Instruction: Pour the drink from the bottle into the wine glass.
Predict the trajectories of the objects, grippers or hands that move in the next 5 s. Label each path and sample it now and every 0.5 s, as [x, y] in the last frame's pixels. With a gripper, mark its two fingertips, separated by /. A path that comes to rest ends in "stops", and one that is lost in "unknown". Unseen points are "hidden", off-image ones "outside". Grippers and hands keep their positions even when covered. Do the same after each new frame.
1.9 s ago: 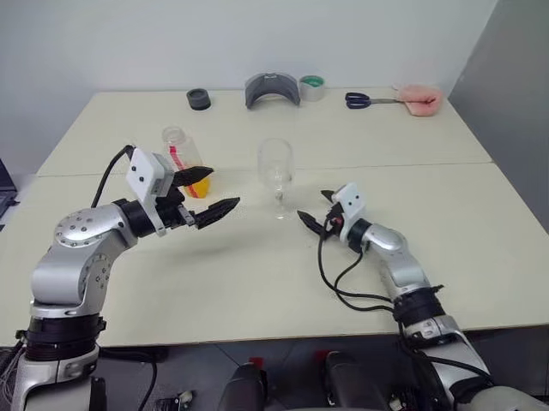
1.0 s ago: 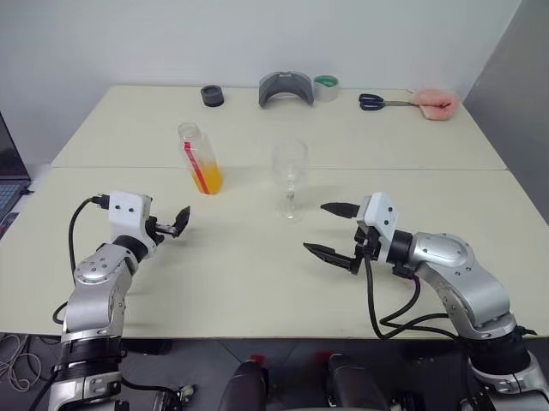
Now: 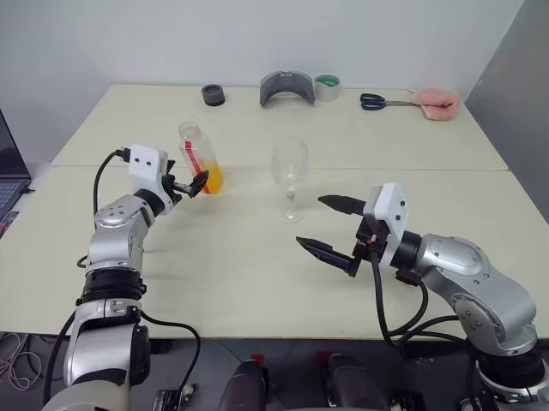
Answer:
clear plastic juice bottle: [201, 158] [201, 158] [201, 158] [202, 158] [214, 146] [232, 133] [249, 120] [262, 108] [261, 100] [260, 93] [258, 87]
left gripper: [175, 161]/[208, 170] [177, 153]/[212, 162] [178, 146]/[217, 154] [185, 142]/[214, 149] [199, 133]/[228, 140] [223, 127]/[245, 123] [246, 122]/[261, 106] [264, 116]/[274, 90] [264, 109]/[273, 83] [263, 103]/[272, 76] [261, 98]/[270, 71]
right gripper: [296, 237]/[317, 199] [298, 233]/[321, 196] [300, 230]/[324, 193] [300, 230]/[324, 193] [305, 216]/[332, 181] [309, 206]/[338, 174] [313, 197]/[344, 168] [316, 189]/[348, 163] [316, 191]/[349, 163] stops

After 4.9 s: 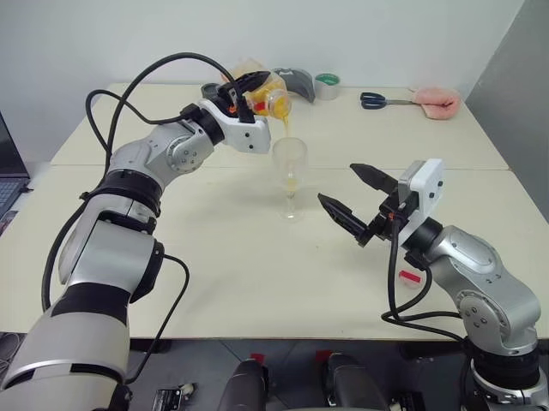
clear plastic juice bottle: [258, 88] [255, 80] [252, 73] [249, 68] [246, 64] [245, 62] [237, 74] [218, 105] [198, 136] [188, 157] [187, 164]
left gripper: [262, 99]/[270, 72] [260, 93]/[268, 65] [259, 86]/[266, 58] [257, 82]/[264, 54] [255, 77]/[262, 50] [255, 75]/[261, 48] [243, 84]/[253, 61] [213, 104]/[232, 94] [183, 125]/[210, 126] [171, 141]/[200, 146] [168, 152]/[200, 158]
right gripper: [317, 193]/[350, 164] [315, 198]/[346, 169] [312, 202]/[343, 174] [309, 205]/[340, 177] [308, 204]/[339, 177] [308, 204]/[339, 176] [306, 207]/[336, 180] [300, 216]/[328, 186] [294, 224]/[320, 191] [287, 226]/[312, 192] [287, 223]/[311, 190]

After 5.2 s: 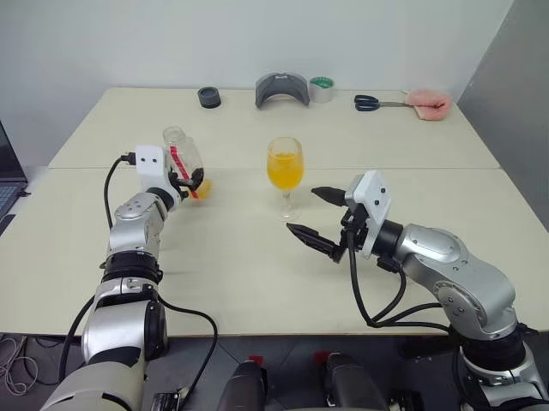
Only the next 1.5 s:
left gripper: [165, 161]/[202, 168] [162, 168]/[202, 174] [156, 194]/[198, 198] [150, 218]/[194, 219]
right gripper: [287, 223]/[311, 190] [295, 227]/[320, 195] [325, 227]/[354, 204] [348, 219]/[383, 206]

